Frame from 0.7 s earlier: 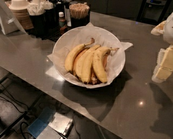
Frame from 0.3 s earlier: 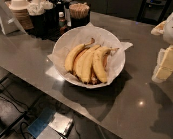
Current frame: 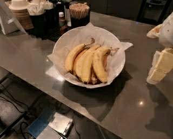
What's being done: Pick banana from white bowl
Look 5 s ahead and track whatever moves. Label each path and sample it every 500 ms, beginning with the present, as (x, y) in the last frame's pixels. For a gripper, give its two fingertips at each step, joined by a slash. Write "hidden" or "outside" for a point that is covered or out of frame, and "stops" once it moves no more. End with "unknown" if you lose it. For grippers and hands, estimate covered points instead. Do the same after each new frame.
robot gripper: (151, 82)/(148, 36) (128, 76)/(124, 37) (109, 69)/(105, 33) (97, 64)/(95, 29) (96, 66)/(94, 32) (98, 70)/(92, 38) (98, 72)/(92, 40) (100, 76)/(97, 43) (101, 78)/(98, 44) (103, 77)/(95, 42) (108, 76)/(89, 37)

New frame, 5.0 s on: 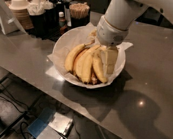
speckled yellow banana: (100, 61) (100, 61) (100, 61) (100, 61) (99, 62) (99, 63) (97, 63) (96, 62) (94, 61) (96, 58) (103, 51)
robot gripper: (108, 76)/(89, 37) (105, 73)/(84, 36) (105, 70)/(85, 34) (106, 70)/(89, 34) (106, 71)/(91, 35) (104, 72)/(91, 41) (102, 70)/(91, 45) (100, 67)/(92, 48) (97, 65)/(92, 52) (101, 61)/(97, 48) (109, 54)/(106, 39)

